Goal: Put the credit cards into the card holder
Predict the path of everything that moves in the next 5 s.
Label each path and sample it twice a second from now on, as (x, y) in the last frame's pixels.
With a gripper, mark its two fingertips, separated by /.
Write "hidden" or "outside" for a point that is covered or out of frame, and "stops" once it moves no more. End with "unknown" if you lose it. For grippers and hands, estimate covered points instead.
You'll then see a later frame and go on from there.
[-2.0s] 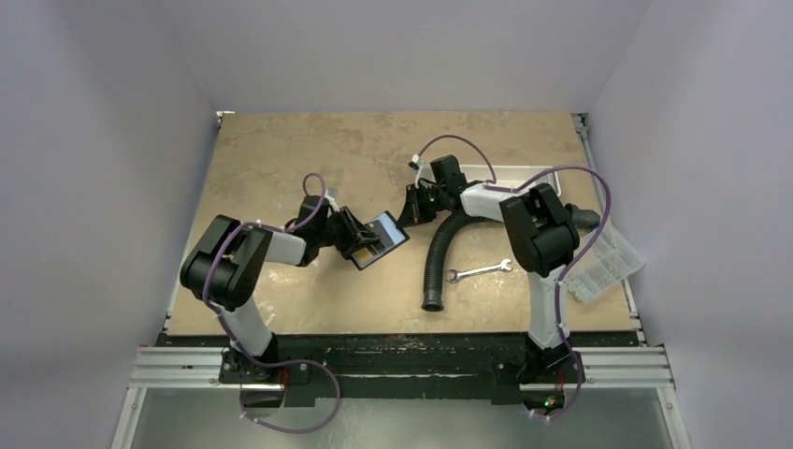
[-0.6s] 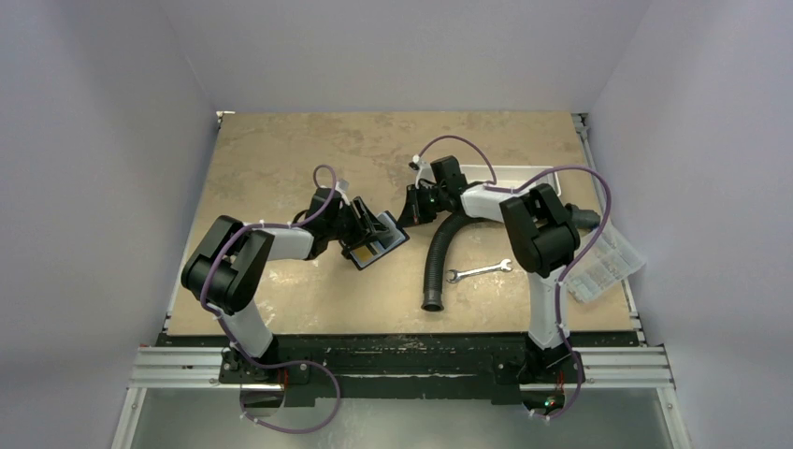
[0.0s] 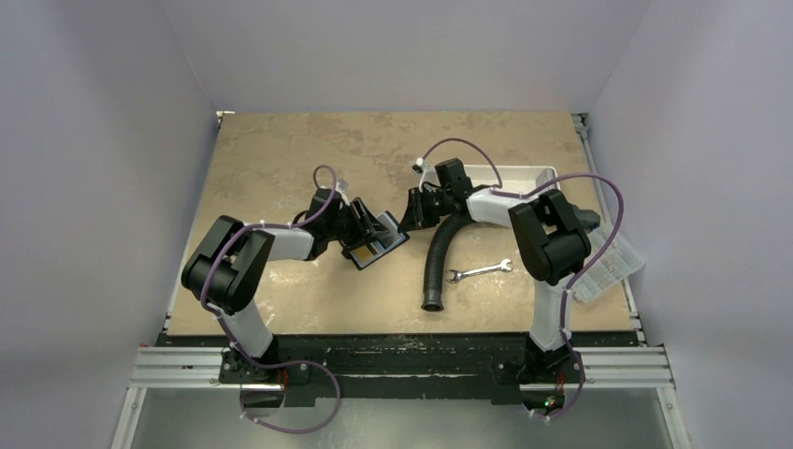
robot's left gripper: (377, 238)/(387, 230) (377, 238)/(388, 230) (360, 237)/(377, 227) (322, 208)/(345, 200) (366, 220)/(386, 215) stops
robot's right gripper: (398, 230)/(401, 229) (395, 232)/(397, 232) (386, 234)/(390, 234) (371, 243)/(378, 241) (477, 166)/(507, 171) (527, 162)/(561, 164) (534, 179)/(564, 178) (546, 184)/(568, 183) stops

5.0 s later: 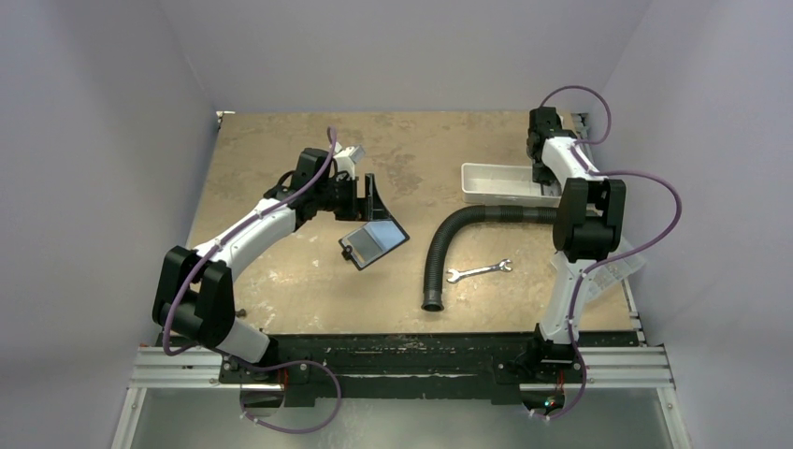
silver credit card: (548, 187) hidden hidden hidden (377, 227) (379, 233) (379, 228) (378, 226) (378, 229) stops
robot's left gripper: (369, 216)/(390, 216) (368, 216)/(390, 216) (368, 216)/(390, 216) (365, 215)/(388, 215) (340, 235)/(360, 232) (343, 250)/(355, 247) (353, 238)/(362, 235) (357, 245)/(362, 243) stops
robot's right gripper: (552, 183)/(567, 182) (556, 183)/(562, 182) (553, 180)/(554, 180) (542, 160)/(542, 160) (402, 179)/(402, 179) (383, 235)/(383, 235) (387, 228)/(387, 228) (382, 217)/(382, 217) (383, 223)/(383, 223) (385, 234)/(385, 234) (382, 236)/(383, 236)

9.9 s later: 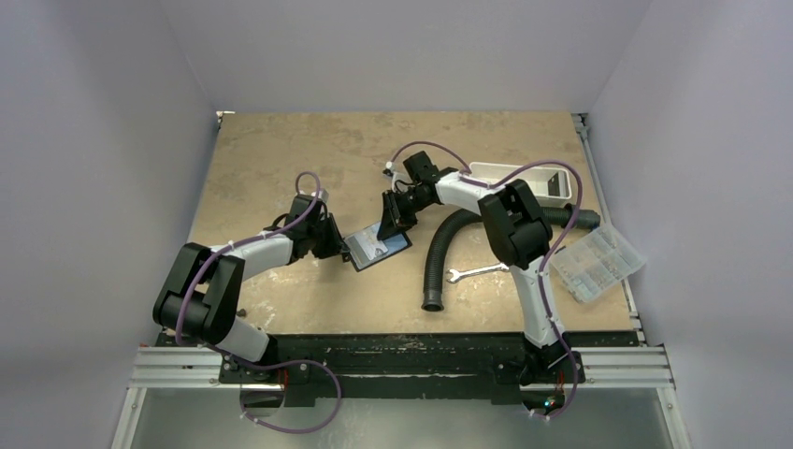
robot's left gripper: (346, 250)/(348, 249) (346, 250)/(349, 249) (342, 252)/(347, 250) (336, 215)/(350, 213) (343, 223)/(361, 225) stops
robot's right gripper: (378, 238)/(381, 238) (370, 244)/(370, 244) (373, 240)/(383, 240) (446, 170)/(476, 165) (547, 170)/(581, 168) (551, 187)/(581, 185) (555, 184)/(575, 183) (561, 182)/(570, 182) (554, 184)/(576, 183) stops

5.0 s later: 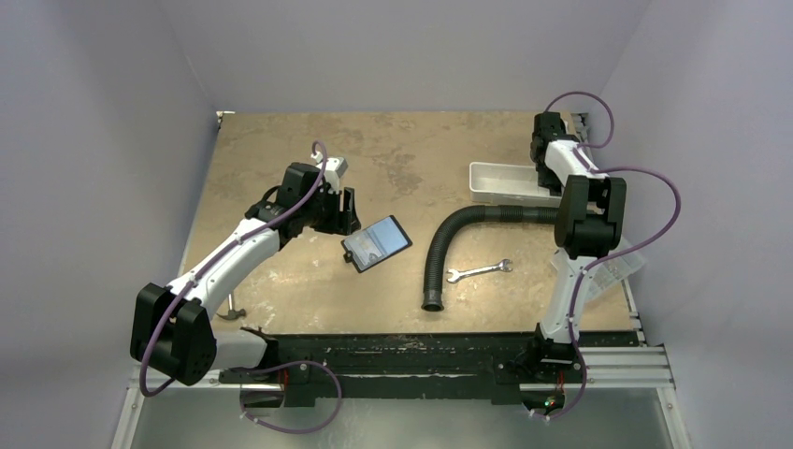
robot's right gripper: (557, 188)/(572, 186) (557, 187)/(574, 186) (560, 185)/(568, 184) (557, 184)/(563, 183) (556, 183)/(565, 182) (560, 182)/(561, 182) (560, 176)/(560, 176) (550, 152)/(550, 152) (538, 157)/(558, 163) (543, 177)/(560, 184) (544, 190)/(549, 193)

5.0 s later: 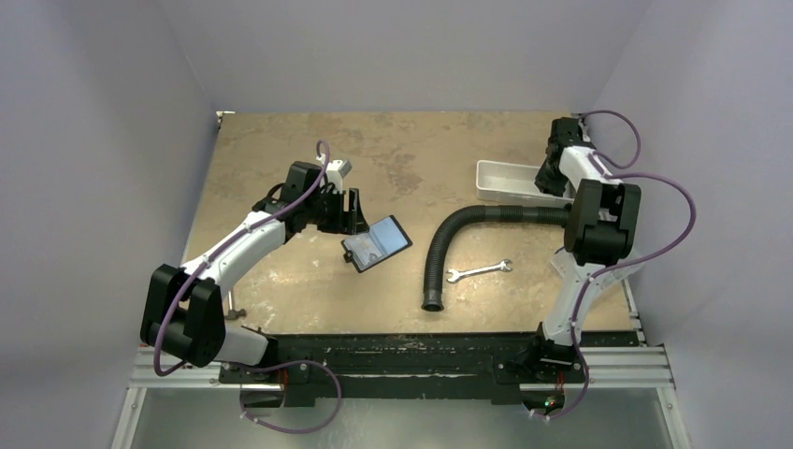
black credit card: hidden hidden hidden (504, 169) (402, 181) (393, 188) (385, 196) (370, 224) (366, 251) stops
robot's left gripper: (349, 226)/(368, 228) (349, 226)/(368, 228) (349, 226)/(368, 228) (353, 227)/(374, 228) (377, 196)/(388, 191) (378, 190)/(385, 182) (389, 191)/(389, 191) (369, 232)/(370, 231) (366, 251)/(367, 251) (368, 253)/(368, 252) (367, 246)/(367, 246)
robot's right gripper: (544, 190)/(549, 193) (542, 187)/(542, 188) (539, 179)/(539, 180) (528, 140)/(528, 140) (396, 187)/(396, 187) (395, 194)/(395, 194) (392, 197)/(392, 198) (393, 206)/(399, 208) (392, 235)/(392, 235) stops

